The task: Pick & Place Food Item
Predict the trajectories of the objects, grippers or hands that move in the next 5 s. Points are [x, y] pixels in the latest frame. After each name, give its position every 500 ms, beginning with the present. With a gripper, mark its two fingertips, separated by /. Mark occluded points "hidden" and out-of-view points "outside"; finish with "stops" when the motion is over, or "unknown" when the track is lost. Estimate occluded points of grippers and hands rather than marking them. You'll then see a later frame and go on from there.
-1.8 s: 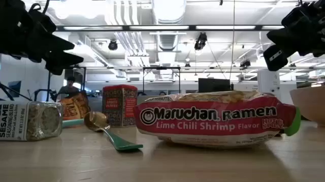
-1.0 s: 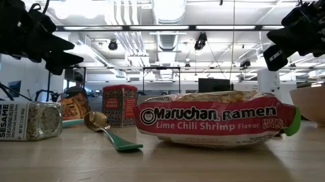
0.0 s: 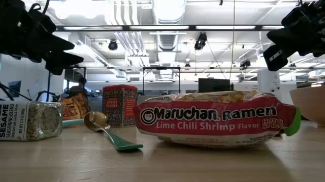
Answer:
robot's left gripper: [83, 61]/[74, 48] [83, 61]/[74, 48] [83, 60]/[74, 47] [85, 17]/outside [95, 13]/outside [93, 22]/[94, 2] [93, 29]/[97, 9] stops
robot's right gripper: [268, 36]/[268, 37] [268, 36]/[268, 37] [268, 36]/[268, 37] [268, 36]/[267, 37] [254, 15]/[254, 16] outside/[248, 0] [233, 7]/[233, 7] [220, 14]/[220, 15] [220, 38]/[220, 38] [221, 76]/[222, 76] [227, 95]/[226, 92]

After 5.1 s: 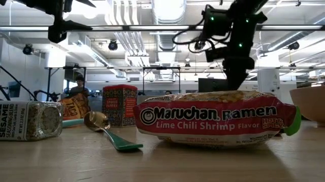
spice jar with white label: hidden hidden hidden hidden [189, 53] [171, 44] [169, 42] [168, 41] [167, 39] [167, 38] [165, 35]
robot's left gripper: [93, 29]/[97, 9] [93, 29]/[97, 9] [92, 32]/[96, 12] [91, 33]/[96, 13] [106, 36]/[113, 16] [130, 36]/[137, 16] [149, 38]/[157, 18] [144, 36]/[152, 16] [135, 44]/[145, 27] [141, 38]/[151, 11] [139, 42]/[152, 16]
robot's right gripper: [229, 99]/[229, 96] [228, 109]/[228, 107] [229, 121]/[228, 118] [224, 106]/[225, 104] [192, 55]/[193, 58] [175, 50]/[173, 52] [175, 49]/[173, 51] [173, 48]/[172, 50] [175, 48]/[173, 50] [175, 48]/[173, 49] [171, 44]/[171, 45]

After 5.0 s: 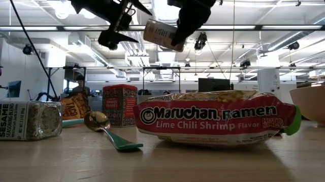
spice jar with white label: [165, 35] [161, 30] [159, 26] [158, 24] [159, 22] [148, 20] [120, 39] [93, 54] [87, 75] [82, 87] [71, 95]
robot's left gripper: [139, 42]/[152, 16] [146, 42]/[159, 17] [149, 38]/[159, 14] [153, 31]/[159, 11] [153, 28]/[159, 8] [142, 26]/[148, 7] [109, 46]/[119, 32] [87, 56]/[99, 50] [82, 75]/[94, 73] [77, 85]/[88, 84] [66, 95]/[78, 95]
robot's right gripper: [171, 44]/[171, 45] [165, 36]/[166, 38] [164, 36]/[165, 38] [164, 34]/[165, 36] [162, 32]/[164, 35] [163, 33]/[166, 36] [162, 32]/[167, 37] [164, 34]/[170, 40] [166, 39]/[173, 45] stops

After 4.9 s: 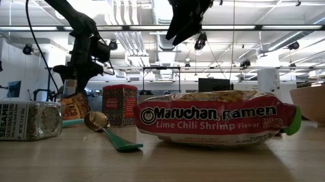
robot's left gripper: [68, 93]/[79, 93] [65, 98]/[76, 98] [62, 97]/[77, 97] [64, 92]/[77, 92] [63, 87]/[76, 87] [60, 94]/[73, 94] [61, 95]/[74, 94] [57, 94]/[74, 94] [57, 89]/[74, 89] [69, 72]/[86, 64] [72, 60]/[90, 48]
robot's right gripper: [167, 39]/[173, 45] [167, 39]/[173, 45] [167, 38]/[173, 45] [167, 38]/[173, 45] [167, 38]/[173, 45] [167, 37]/[173, 44] [167, 37]/[173, 44] [167, 37]/[173, 44] [167, 37]/[173, 44] [174, 42]/[181, 48] [194, 59]/[204, 63]

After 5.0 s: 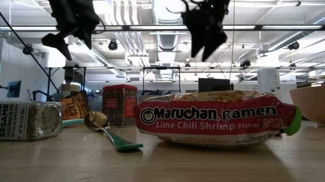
robot's left gripper: [72, 60]/[90, 48] [87, 51]/[102, 34] [93, 50]/[107, 32] stops
robot's right gripper: [194, 59]/[204, 63] [203, 79]/[215, 90] [201, 78]/[202, 91] [205, 86]/[198, 97] [203, 95]/[199, 106] [206, 100]/[203, 107] [205, 104]/[204, 104] [204, 97]/[204, 98] [207, 69]/[207, 69] [215, 55]/[215, 55] [220, 53]/[220, 54]

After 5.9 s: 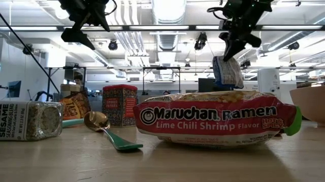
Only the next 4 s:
blue and white food packet: [227, 73] [227, 83] [225, 93] [222, 97] [221, 99] [220, 99] [219, 99] [219, 99] [216, 97]
robot's right gripper: [223, 61]/[223, 61] [225, 74]/[225, 74] [225, 83]/[225, 83] [221, 90]/[221, 90] [219, 89]/[219, 89] [218, 89]/[218, 88] [217, 88]/[216, 88] [216, 88]/[216, 88] [212, 85]/[212, 85]

